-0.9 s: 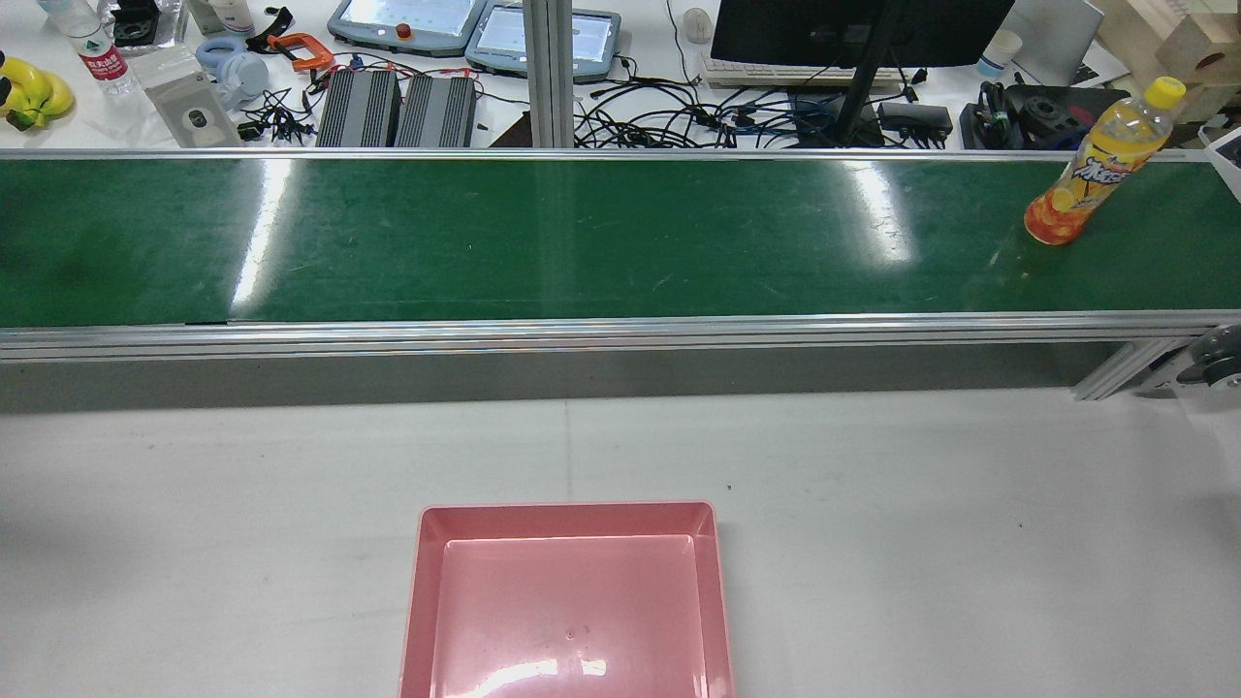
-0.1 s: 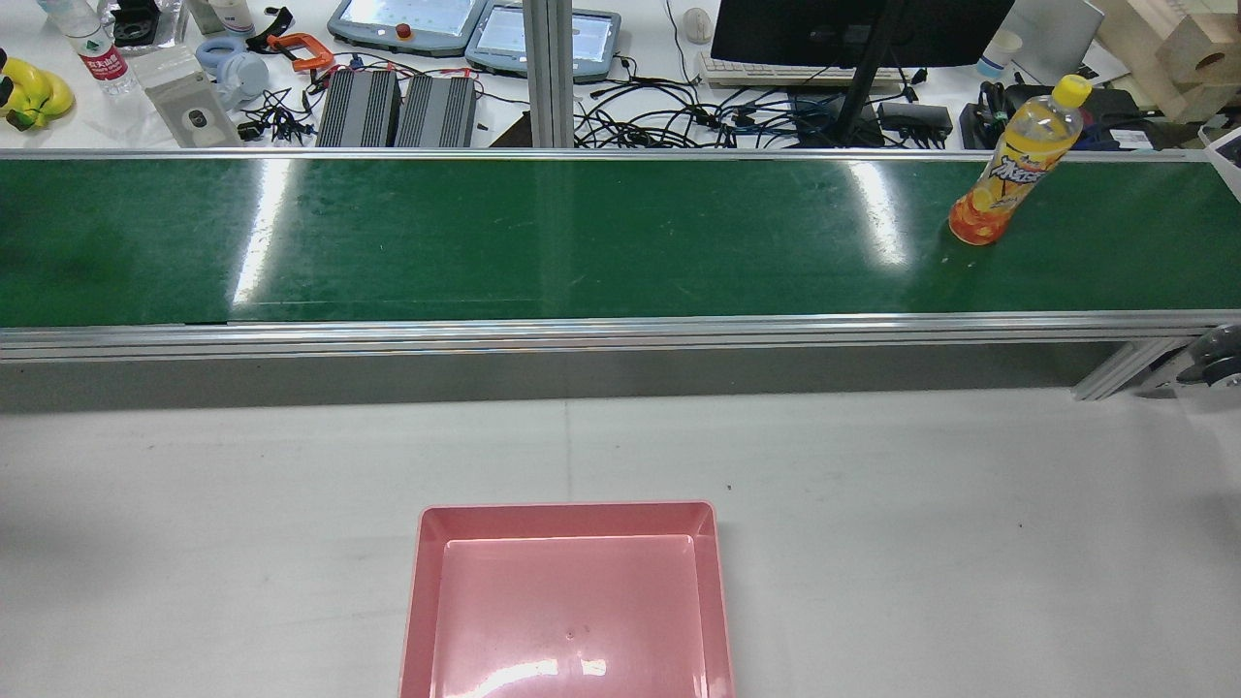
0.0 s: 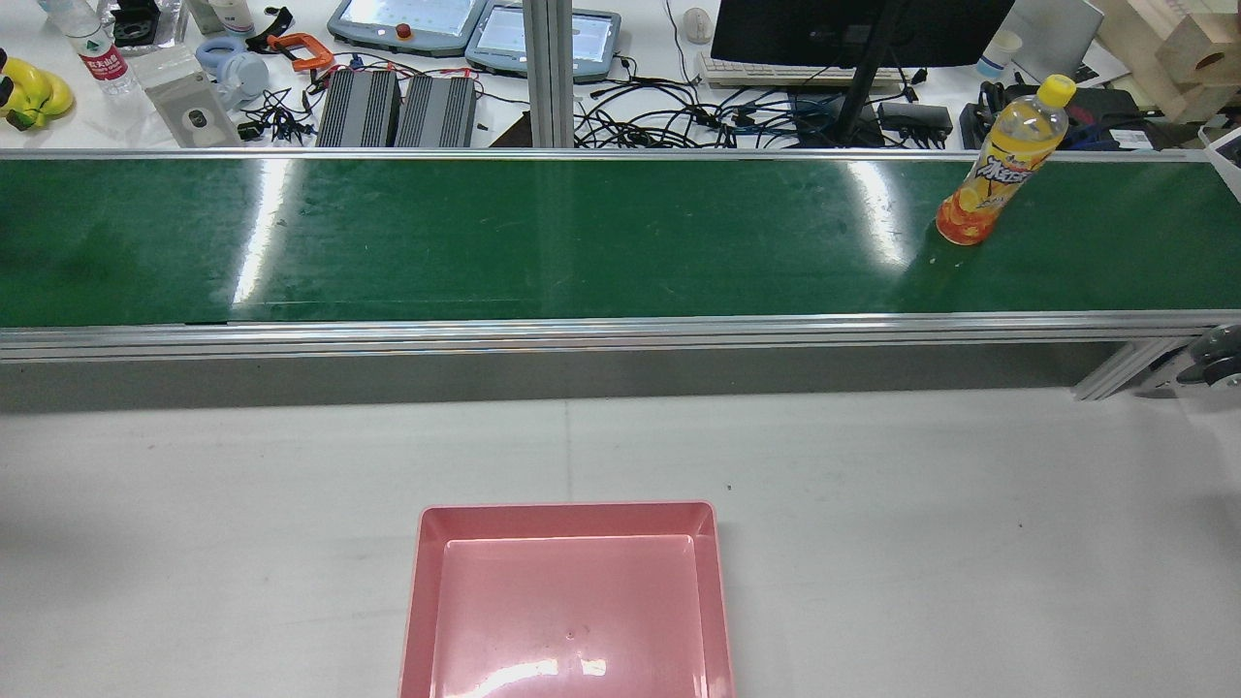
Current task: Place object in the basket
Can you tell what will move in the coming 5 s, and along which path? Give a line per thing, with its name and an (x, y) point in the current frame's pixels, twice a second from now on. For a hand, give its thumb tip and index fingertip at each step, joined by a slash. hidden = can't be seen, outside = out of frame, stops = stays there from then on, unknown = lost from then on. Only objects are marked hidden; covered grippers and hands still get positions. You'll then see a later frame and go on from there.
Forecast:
orange drink bottle with yellow cap: (1002, 165) (947, 163) (892, 162) (837, 161) (779, 161) (724, 161) (670, 161) (612, 159) (554, 159) (495, 159) (435, 158)
black and white robot hand: outside outside outside outside outside (0, 183)/(11, 24) (0, 188)/(21, 30) (2, 191)/(28, 34) (6, 188)/(34, 30) (35, 188)/(65, 31) (84, 191)/(118, 37)

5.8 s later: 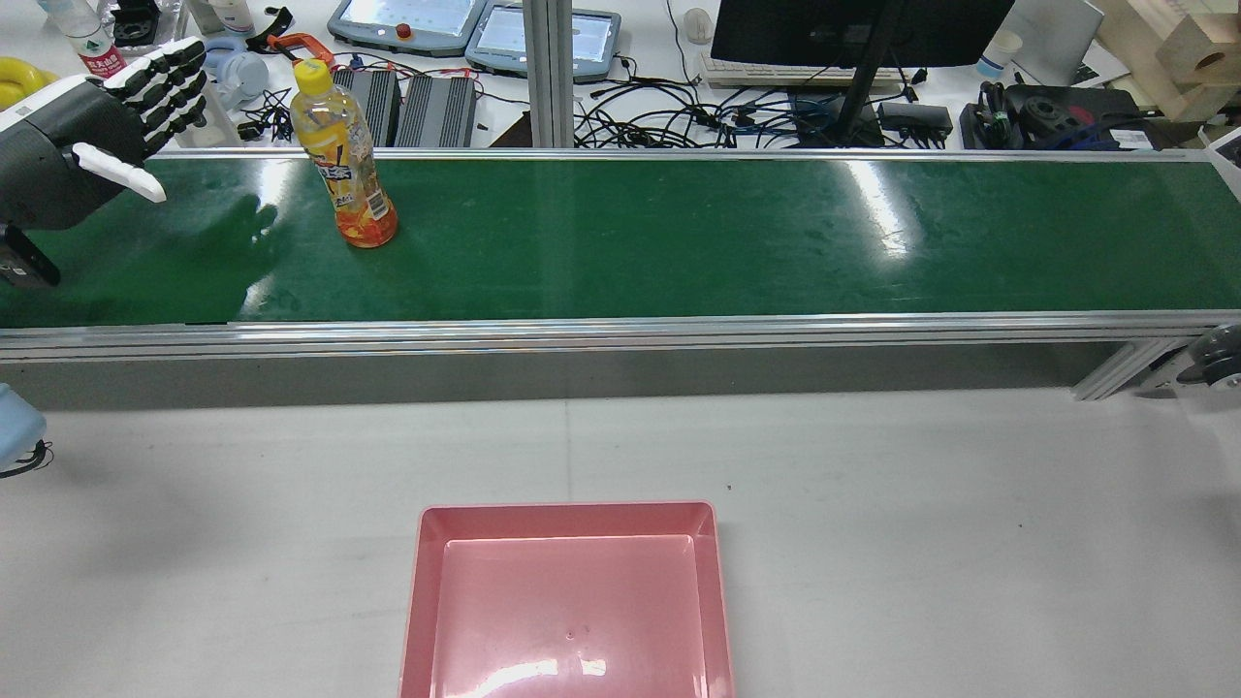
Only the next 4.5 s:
orange drink bottle with yellow cap: (343, 157) (281, 157) (230, 158) (193, 158) (207, 155) (287, 192) (392, 318) (497, 443) (546, 510) (530, 543)
black and white robot hand: (161, 196)/(200, 47) (181, 202)/(223, 51) (198, 202)/(242, 91) (207, 194)/(250, 138) (204, 169)/(235, 155) (276, 210)/(306, 195) (383, 349)/(409, 336) (491, 489)/(513, 477) (538, 562)/(559, 551) (532, 614)/(634, 500)

